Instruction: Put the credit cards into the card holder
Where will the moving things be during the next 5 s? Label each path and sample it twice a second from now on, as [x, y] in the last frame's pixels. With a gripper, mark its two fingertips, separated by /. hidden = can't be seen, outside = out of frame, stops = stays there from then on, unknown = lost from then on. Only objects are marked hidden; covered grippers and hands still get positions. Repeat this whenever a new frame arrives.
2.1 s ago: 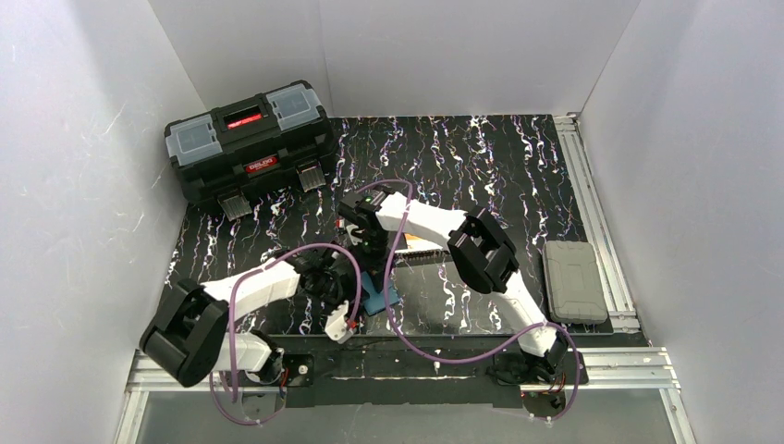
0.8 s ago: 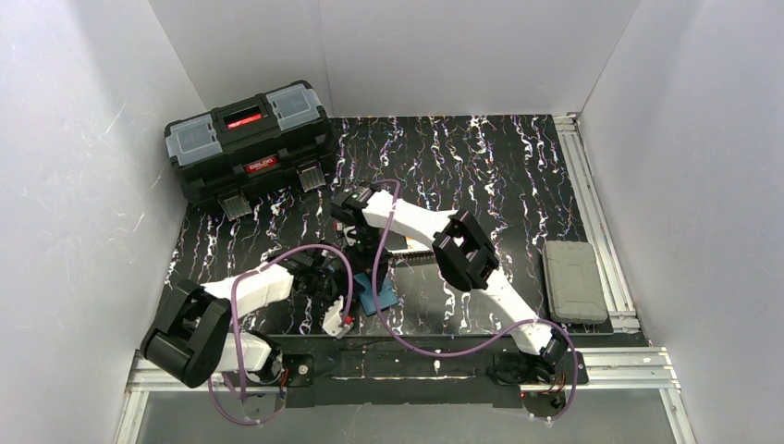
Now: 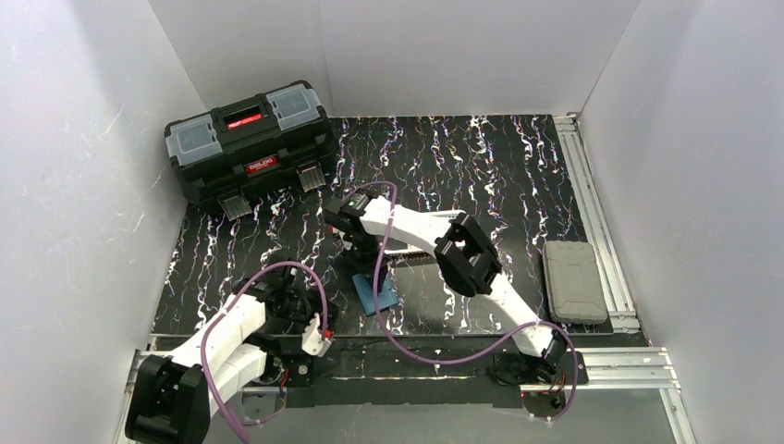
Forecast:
left gripper: [333, 315]/[336, 304] [349, 307]/[351, 298] [356, 299]/[359, 291] stops
right gripper: [360, 272]/[369, 275] [373, 283]/[380, 283] [371, 278]/[379, 276] [371, 275]/[379, 272] [372, 274]/[382, 271] [370, 272]/[386, 270] [371, 273]/[383, 269] stops

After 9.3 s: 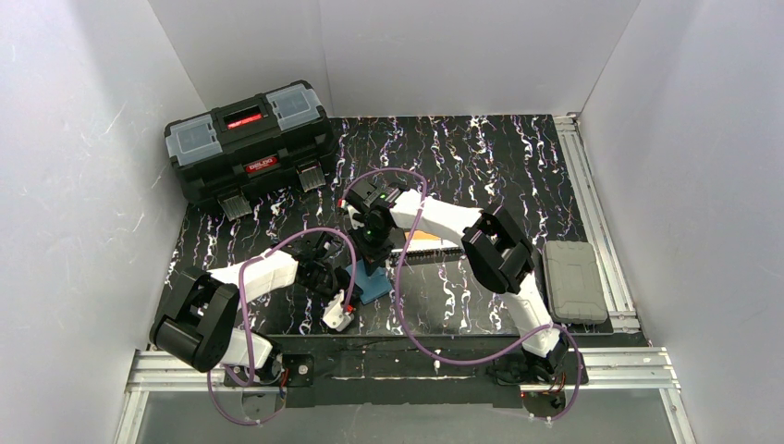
left gripper: [359, 297]/[363, 288] [359, 297]/[363, 288] [359, 297]/[363, 288] [359, 297]/[363, 288] [359, 297]/[363, 288] [359, 297]/[362, 288] [359, 297]/[362, 289] [358, 297]/[361, 289] [347, 303]/[348, 293] [335, 300]/[338, 289] [312, 281]/[331, 263]
right gripper: [369, 272]/[376, 270] [369, 274]/[377, 271] [370, 276]/[377, 273] [370, 275]/[377, 273] [370, 276]/[377, 273] [370, 277]/[377, 274] [369, 277]/[377, 274] [368, 277]/[375, 275] [359, 281]/[368, 277] [349, 284]/[366, 277] [348, 256]/[365, 252]

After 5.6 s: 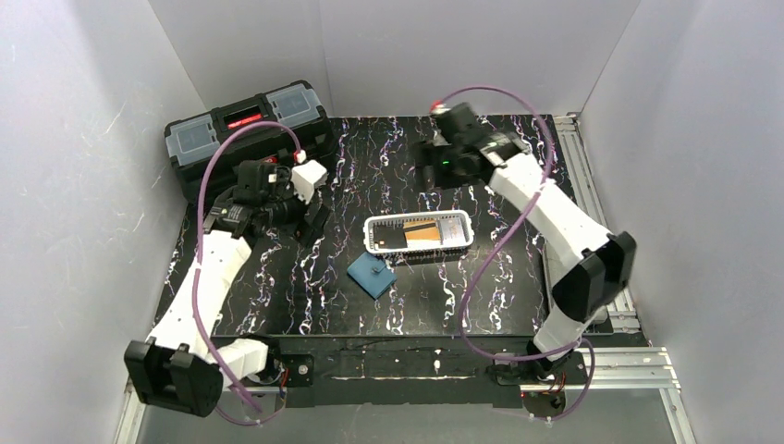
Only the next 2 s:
left gripper: [307, 243]/[327, 213] [302, 239]/[313, 213] [302, 238]/[307, 214] [308, 260]/[311, 235] [306, 250]/[306, 224]
right gripper: [419, 184]/[419, 152] [488, 204]/[498, 200] [523, 216]/[537, 224] [511, 241]/[527, 249] [513, 235]/[528, 241]

